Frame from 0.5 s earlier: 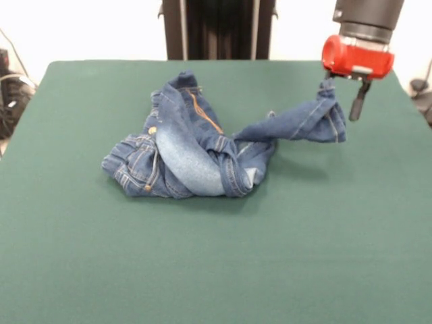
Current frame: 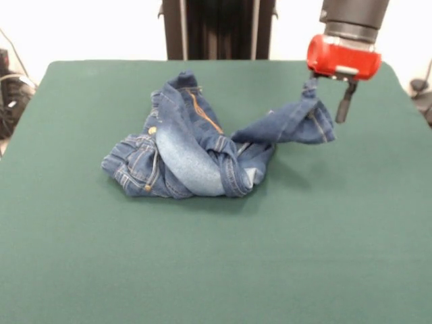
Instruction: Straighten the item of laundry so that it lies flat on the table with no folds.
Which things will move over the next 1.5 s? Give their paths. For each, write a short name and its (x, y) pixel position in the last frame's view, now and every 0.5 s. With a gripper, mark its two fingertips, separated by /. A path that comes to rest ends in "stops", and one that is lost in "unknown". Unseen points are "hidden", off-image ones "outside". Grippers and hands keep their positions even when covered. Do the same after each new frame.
blue denim jeans: (207, 144) (197, 139) (194, 142) (192, 149)
robot gripper: (306, 108)/(340, 122) (261, 92)/(299, 99) (242, 64)/(283, 73) (257, 55)/(299, 63)

